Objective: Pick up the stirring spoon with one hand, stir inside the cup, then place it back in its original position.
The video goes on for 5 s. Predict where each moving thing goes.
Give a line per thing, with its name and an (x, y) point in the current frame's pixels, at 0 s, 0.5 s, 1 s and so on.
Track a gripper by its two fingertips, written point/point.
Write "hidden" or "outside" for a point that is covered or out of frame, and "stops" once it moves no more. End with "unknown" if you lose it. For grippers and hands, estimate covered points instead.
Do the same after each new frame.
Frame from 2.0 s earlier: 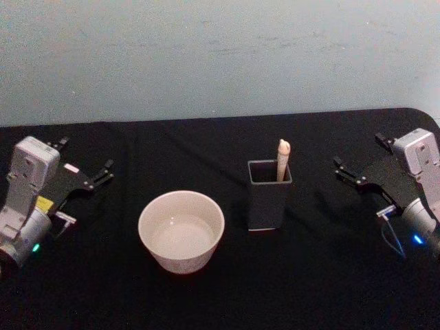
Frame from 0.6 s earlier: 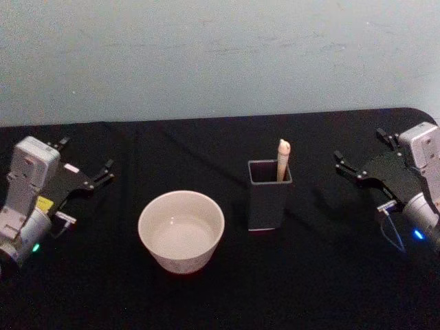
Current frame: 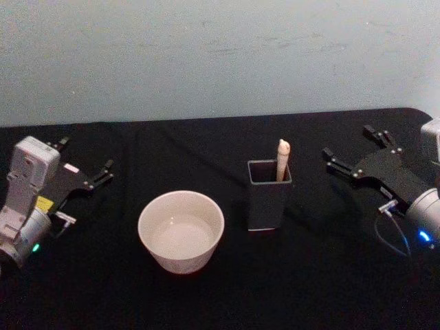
metal spoon with cream handle: (279, 179) (279, 179) (279, 179) (279, 179) (279, 179) (279, 179) (280, 179) (282, 178) (284, 178) (285, 174) (286, 161)
robot's right gripper: (328, 152)/(366, 130) (296, 165)/(331, 139) (274, 162)/(308, 138) (266, 158)/(299, 136) (266, 154)/(299, 132) (266, 154)/(300, 132) (269, 151)/(296, 134) (278, 146)/(289, 139) (280, 145)/(288, 140) (280, 142)/(288, 137) (283, 125)/(291, 121)

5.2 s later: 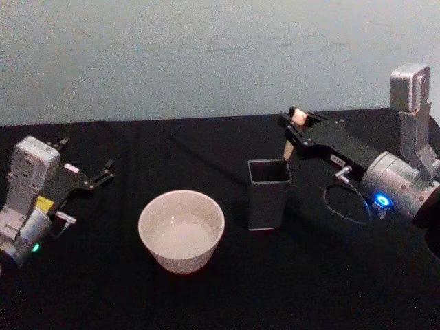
metal spoon with cream handle: (287, 153) (286, 139) (278, 130) (269, 123) (246, 133) (228, 152) (216, 167) (210, 174) (208, 177) (206, 181) (202, 184)
robot's right gripper: (285, 116)/(293, 112) (287, 100)/(295, 95) (286, 83)/(294, 79) (273, 77)/(281, 73) (245, 89)/(253, 84) (223, 112)/(230, 106) (208, 127)/(215, 121) (199, 139)/(206, 133) (196, 143)/(203, 137) stops

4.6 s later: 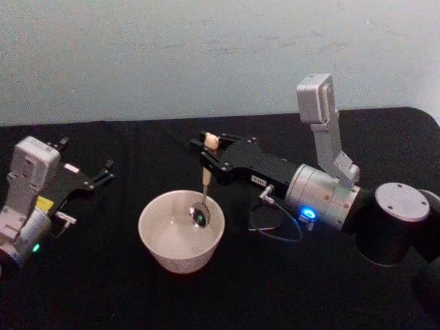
metal spoon with cream handle: (206, 181) (201, 185) (196, 189) (186, 199) (177, 207) (175, 205) (182, 194) (197, 199) (196, 214) (180, 219) (171, 212)
robot's right gripper: (197, 143)/(204, 137) (197, 143)/(204, 137) (189, 148)/(196, 143) (176, 161)/(182, 154) (162, 172)/(169, 165) (156, 173)/(162, 166) (169, 159)/(176, 153) (187, 163)/(194, 156) (189, 179)/(195, 172) (165, 191)/(171, 183) (155, 178)/(162, 171)

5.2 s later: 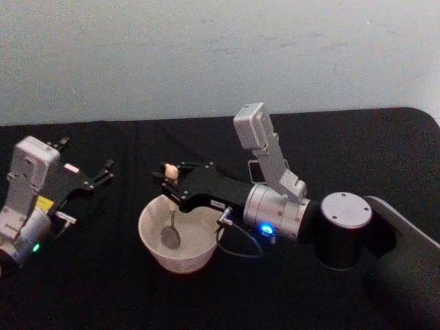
metal spoon with cream handle: (171, 207) (188, 197) (195, 208) (183, 217) (168, 212) (175, 202) (190, 198) (194, 211) (179, 215) (180, 200) (188, 189)
robot's right gripper: (158, 174)/(165, 168) (177, 163)/(183, 156) (190, 173)/(196, 166) (169, 187)/(176, 179) (151, 180)/(158, 173) (159, 167)/(166, 160) (179, 163)/(186, 157) (182, 180)/(188, 173) (164, 182)/(170, 175) (167, 165)/(174, 158) (177, 151)/(184, 144)

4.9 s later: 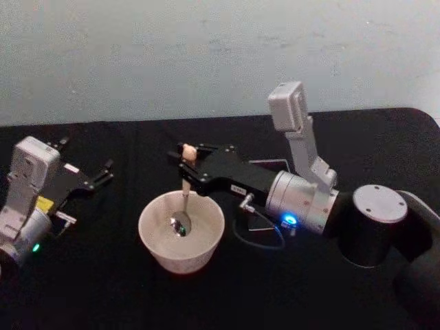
metal spoon with cream handle: (186, 192) (197, 175) (219, 153) (251, 136) (279, 128) (289, 133) (288, 146) (281, 162) (276, 177) (274, 182) (275, 184)
robot's right gripper: (175, 154)/(182, 148) (190, 136)/(197, 130) (216, 112)/(224, 107) (254, 90)/(262, 87) (286, 83)/(293, 80) (298, 89)/(306, 86) (291, 106)/(299, 102) (278, 128)/(286, 124) (273, 144)/(280, 140) (271, 152)/(279, 147) (273, 154)/(280, 150)

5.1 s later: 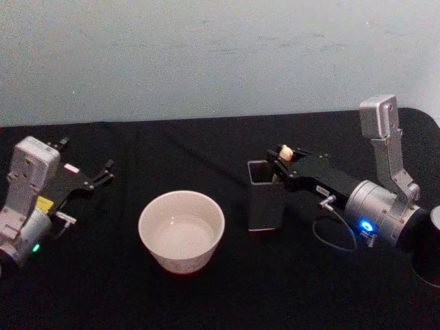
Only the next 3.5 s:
robot's right gripper: (273, 154)/(280, 150) (273, 153)/(280, 149) (273, 153)/(280, 149) (265, 156)/(285, 145) (260, 159)/(292, 142) (288, 112)/(330, 98) (320, 134)/(363, 128) (316, 168)/(358, 162)

